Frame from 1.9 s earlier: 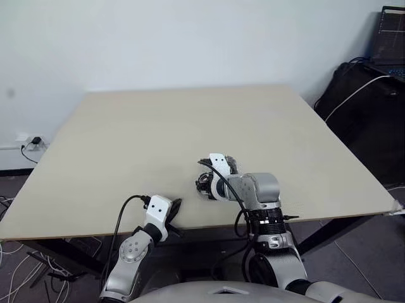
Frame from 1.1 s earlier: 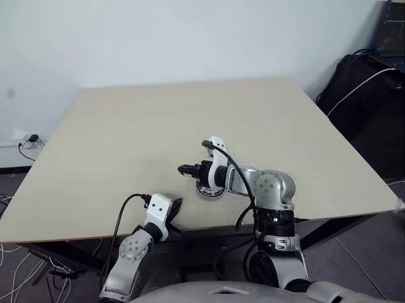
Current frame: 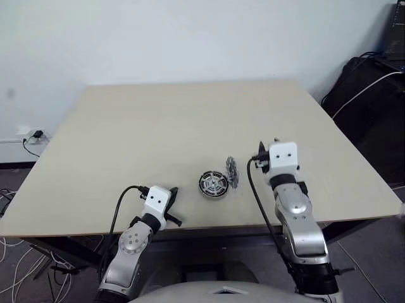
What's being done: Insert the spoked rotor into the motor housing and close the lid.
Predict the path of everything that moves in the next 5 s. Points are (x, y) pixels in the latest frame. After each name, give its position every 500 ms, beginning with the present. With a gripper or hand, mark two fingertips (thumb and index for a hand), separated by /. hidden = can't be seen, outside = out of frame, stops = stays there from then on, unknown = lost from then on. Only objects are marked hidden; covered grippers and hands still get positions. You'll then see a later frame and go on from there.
grey round motor lid: (232, 172) (231, 172) (230, 172) (217, 174) (211, 182) (212, 182) (214, 181) (214, 179) (228, 174) (231, 172) (226, 173)
left gripper: (177, 187)/(154, 189) (177, 189)/(154, 190) (177, 190)/(153, 191) (174, 190)/(150, 191) (173, 191)/(149, 192) (172, 193)/(148, 194) (173, 193)/(149, 194) (174, 192)/(150, 193) stops
right gripper: (261, 141)/(276, 138) (252, 162)/(263, 160) (236, 165)/(244, 164) (221, 167)/(228, 165) (211, 173)/(216, 170) (211, 171)/(218, 169) (204, 181)/(219, 165) (196, 199)/(210, 176) (195, 205)/(209, 181) (194, 204)/(209, 181) (203, 187)/(217, 172)
human hand: outside outside outside outside outside outside (289, 150)/(288, 153) (216, 162)/(212, 170) (215, 156)/(219, 168) (281, 175)/(281, 186) (355, 199)/(358, 213)

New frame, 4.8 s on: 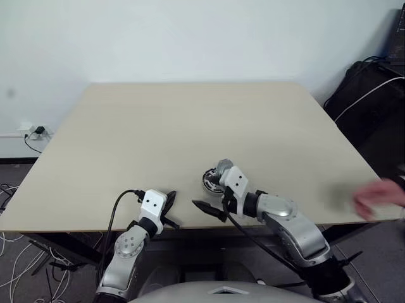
grey round motor lid: (226, 172) (227, 173) (224, 175) (220, 178) (217, 179) stops
right gripper: (192, 201)/(208, 179) (221, 165)/(230, 162) (224, 164)/(232, 163) (220, 170)/(228, 169) (216, 175)/(225, 174) (210, 175)/(223, 167) (206, 178)/(223, 173) (206, 179)/(223, 173) stops

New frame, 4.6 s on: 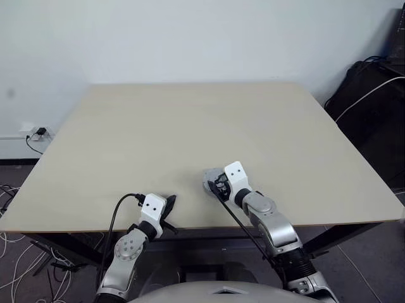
left gripper: (176, 195)/(152, 196) (177, 186)/(154, 186) (178, 177)/(157, 176) (204, 167)/(184, 165) (208, 171)/(192, 167) (210, 174)/(194, 169) (213, 174)/(197, 169) (213, 174)/(197, 169) (213, 174)/(197, 169) (212, 174)/(196, 169) (208, 175)/(192, 170)
right gripper: (208, 181)/(223, 173) (208, 181)/(223, 172) (208, 181)/(223, 172) (208, 181)/(223, 172) (208, 181)/(223, 172) (208, 181)/(223, 172) (215, 183)/(233, 176) (228, 178)/(247, 176) (225, 179)/(231, 184) (220, 179)/(225, 188) (218, 177)/(223, 191)

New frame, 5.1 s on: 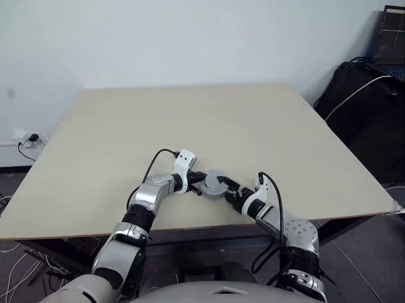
round metal motor housing: (214, 186) (215, 185) (215, 185) (214, 184) (213, 183) (210, 182) (204, 174) (199, 174) (195, 183) (189, 195) (187, 198)
grey round motor lid: (214, 182) (215, 182) (215, 182) (214, 182) (213, 181) (210, 179) (204, 171) (199, 171) (195, 179) (189, 192) (187, 196)
left gripper: (207, 175)/(192, 170) (207, 175)/(191, 171) (206, 174)/(190, 170) (203, 166)/(185, 163) (200, 157)/(181, 156) (188, 157)/(168, 159) (178, 181)/(164, 187) (176, 192)/(169, 200) (179, 191)/(175, 201) (182, 190)/(179, 201) (185, 189)/(181, 200)
right gripper: (217, 177)/(222, 192) (219, 181)/(223, 192) (220, 183)/(224, 192) (219, 184)/(223, 192) (219, 184)/(223, 192) (217, 183)/(221, 191) (212, 176)/(215, 185) (208, 176)/(210, 185) (204, 184)/(207, 192) (199, 195)/(203, 202) (197, 198)/(202, 205)

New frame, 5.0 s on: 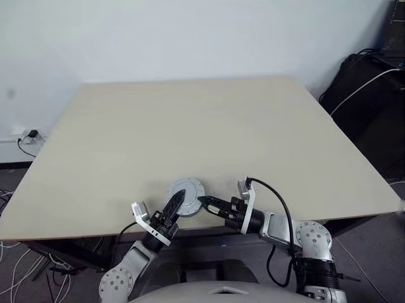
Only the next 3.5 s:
round metal motor housing: (187, 198) (186, 199) (175, 181) (172, 158) (173, 149) (167, 160) (163, 165) (166, 164)
grey round motor lid: (187, 196) (186, 198) (175, 180) (172, 155) (173, 147) (167, 157) (163, 163) (166, 162)
left gripper: (185, 189)/(181, 200) (185, 191)/(181, 201) (174, 174)/(171, 185) (171, 150)/(168, 161) (174, 140)/(171, 151) (171, 150)/(167, 161) (164, 171)/(148, 178) (158, 191)/(129, 194)
right gripper: (197, 198)/(202, 205) (195, 196)/(203, 206) (204, 187)/(220, 187) (206, 185)/(226, 175) (207, 187)/(229, 176) (207, 190)/(229, 179) (213, 189)/(235, 181) (223, 184)/(246, 179)

